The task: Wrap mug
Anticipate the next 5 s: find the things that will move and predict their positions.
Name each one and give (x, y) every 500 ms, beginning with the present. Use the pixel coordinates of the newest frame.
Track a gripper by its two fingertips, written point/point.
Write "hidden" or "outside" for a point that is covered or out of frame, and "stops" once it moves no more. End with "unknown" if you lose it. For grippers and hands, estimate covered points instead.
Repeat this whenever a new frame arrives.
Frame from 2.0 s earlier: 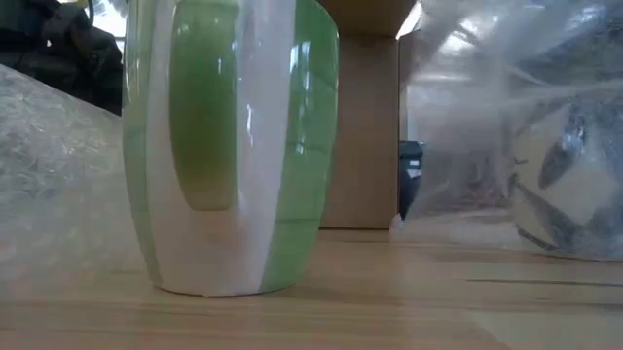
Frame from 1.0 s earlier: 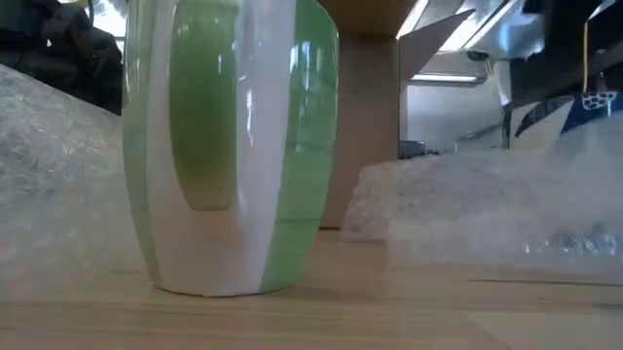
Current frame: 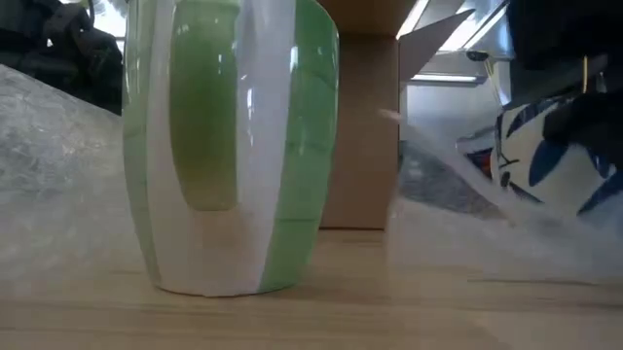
white mug with blue leaf pattern: (563, 173) (567, 173) (572, 172) stops
clear bubble wrap sheet: (494, 218) (497, 176) (500, 134) (512, 142) (520, 171) (524, 170) (526, 170) (524, 167) (524, 167) (531, 169) (533, 164)
left gripper: (138, 136)/(115, 141) (138, 136)/(115, 141) (138, 136)/(115, 141) (140, 134)/(117, 139) (152, 121)/(130, 126) (195, 44)/(170, 49) (253, 15)/(224, 24) (341, 0)/(316, 10) (526, 86)/(511, 78) (534, 95)/(526, 83) (536, 92)/(528, 84)
right gripper: (545, 128)/(576, 136) (574, 86)/(599, 95) (604, 44)/(621, 53) (584, 44)/(618, 19) (579, 87)/(613, 78) (574, 102)/(608, 97) (569, 107)/(604, 102) (565, 105)/(599, 100) (565, 105)/(599, 100) (565, 73)/(599, 63) (561, 49)/(590, 38)

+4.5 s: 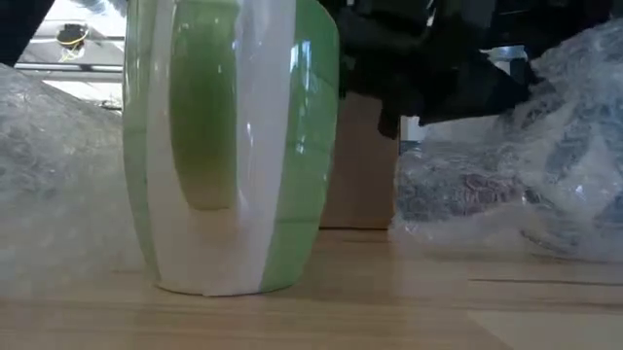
left gripper: (534, 95)/(526, 83) (536, 92)/(528, 84) (538, 88)/(530, 85) (540, 92)/(531, 90) (544, 98)/(535, 90) (549, 104)/(541, 89) (553, 109)/(545, 87) (553, 109)/(547, 86) (553, 109)/(550, 83) (551, 98)/(549, 74) (546, 71)/(547, 51)
right gripper: (565, 73)/(599, 63) (561, 49)/(590, 38) (558, 24)/(581, 13) (567, 86)/(595, 79) (565, 92)/(591, 85) (559, 79)/(582, 70) (554, 68)/(574, 58) (568, 51)/(592, 42) (594, 29)/(618, 19) outside outside

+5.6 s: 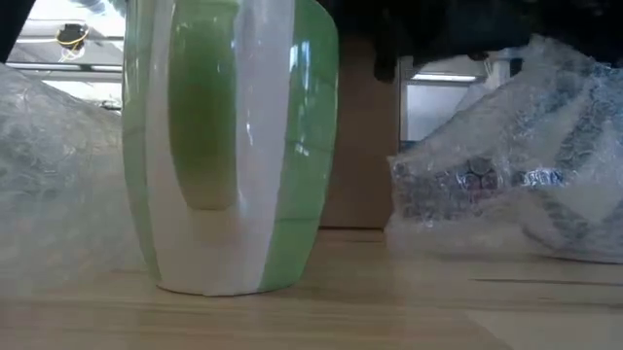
left gripper: (540, 39)/(545, 24) (552, 72)/(547, 72) (557, 66)/(547, 69) (558, 34)/(548, 33) (552, 55)/(543, 48) (542, 115)/(535, 103) stops
right gripper: (589, 78)/(613, 73) (579, 60)/(606, 56) (573, 60)/(602, 54) (571, 71)/(600, 63) (566, 82)/(597, 72) (569, 75)/(601, 66) (576, 84)/(606, 77) (568, 90)/(598, 89) (590, 80)/(614, 77) (572, 84)/(599, 85) (566, 95)/(594, 95)

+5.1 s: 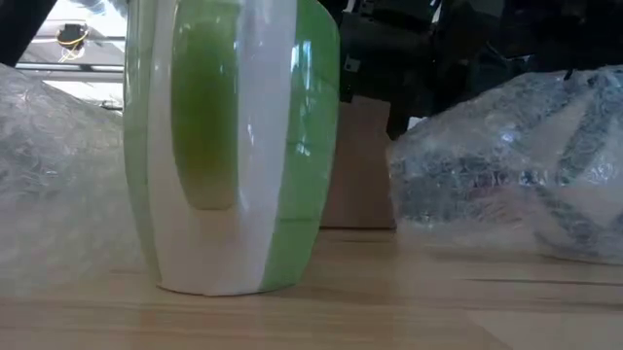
clear bubble wrap sheet: (520, 165) (524, 165) (529, 165) (533, 165) stops
left gripper: (542, 113)/(535, 101) (544, 110)/(537, 98) (545, 108)/(539, 95) (546, 105)/(540, 91) (546, 105)/(540, 91) (546, 105)/(540, 91) (546, 105)/(540, 91) (546, 105)/(540, 91) (550, 103)/(544, 90) (520, 120)/(514, 107) (481, 142)/(475, 128)
right gripper: (567, 97)/(594, 97) (569, 86)/(597, 81) (572, 75)/(600, 65) (574, 63)/(604, 49) (589, 34)/(613, 24) outside outside (594, 29)/(618, 19) (586, 56)/(613, 47) (582, 67)/(610, 57) (580, 72)/(609, 62)

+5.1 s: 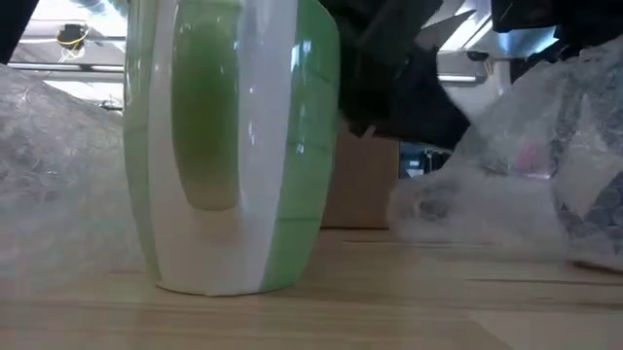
clear bubble wrap sheet: (535, 169) (532, 166) (528, 167) (527, 167) (538, 163) (543, 162) (548, 160) (553, 158) (559, 156) stops
left gripper: (473, 146)/(467, 132) (574, 53)/(562, 47) (565, 64)/(558, 55) (562, 68)/(557, 58) (562, 68)/(557, 58) (561, 68)/(556, 58) (565, 60)/(561, 44) (569, 51)/(568, 27) (574, 41)/(574, 10) (577, 57)/(574, 28) (578, 63)/(574, 35)
right gripper: (579, 73)/(608, 63) (584, 78)/(611, 68) (577, 64)/(606, 51) (567, 40)/(604, 26) (580, 46)/(607, 31) (576, 64)/(603, 50) (580, 60)/(605, 48) (587, 49)/(610, 41) (594, 39)/(615, 34) (595, 35)/(617, 31) (596, 34)/(617, 29)

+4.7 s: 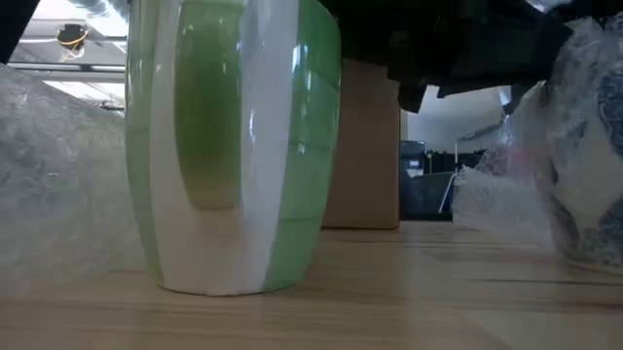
clear bubble wrap sheet: (560, 159) (559, 162) (559, 164) (558, 163) (556, 163) (554, 163) (552, 164) (550, 165) (548, 164) stops
left gripper: (578, 63)/(574, 35) (580, 63)/(576, 38) (582, 61)/(580, 45) (582, 61)/(583, 46) (580, 63)/(581, 48) stops
right gripper: (596, 34)/(617, 29) (593, 52)/(616, 47) (595, 66)/(616, 61) (602, 50)/(621, 45) (599, 53)/(620, 48) (596, 56)/(619, 52) (591, 70)/(615, 65) (584, 87)/(609, 80) (586, 80)/(612, 72) (593, 70)/(616, 65) (595, 50)/(618, 43)

